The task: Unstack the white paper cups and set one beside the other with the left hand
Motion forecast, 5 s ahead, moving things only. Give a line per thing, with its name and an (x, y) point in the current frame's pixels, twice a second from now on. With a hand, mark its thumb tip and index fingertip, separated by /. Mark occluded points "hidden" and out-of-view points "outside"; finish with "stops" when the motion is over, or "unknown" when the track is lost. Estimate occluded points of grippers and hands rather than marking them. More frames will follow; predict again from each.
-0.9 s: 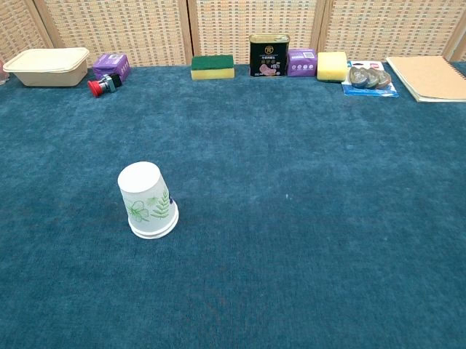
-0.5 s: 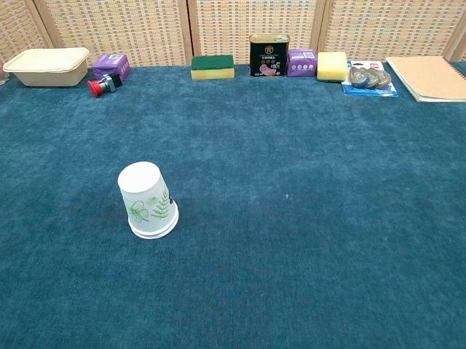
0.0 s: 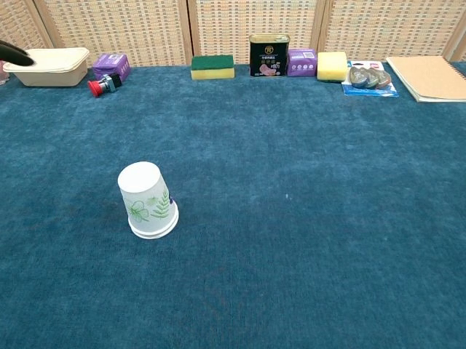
white paper cup with leaf print: (146, 198) (146, 198) (146, 198) (146, 198) (146, 198) (144, 189) (131, 159) (95, 127) (73, 153) (86, 180) (93, 188)
left robot hand: (0, 164)/(34, 63) (65, 194)/(138, 103) (120, 210)/(183, 131) (131, 203)/(174, 154) (130, 200)/(161, 166) (125, 189)/(155, 155) (107, 157)/(138, 122) (65, 123)/(97, 87) (45, 149)/(74, 115) (63, 177)/(90, 145) (71, 187)/(98, 155)

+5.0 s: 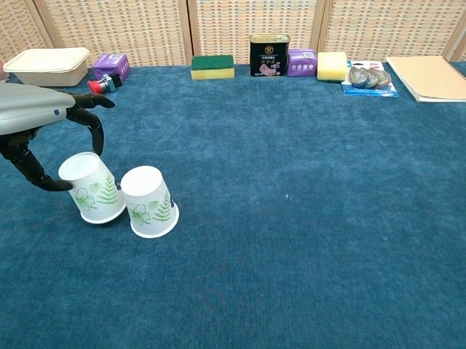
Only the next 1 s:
left robot hand: (71, 187)/(98, 155) (71, 186)/(99, 154) (55, 177)/(101, 102)

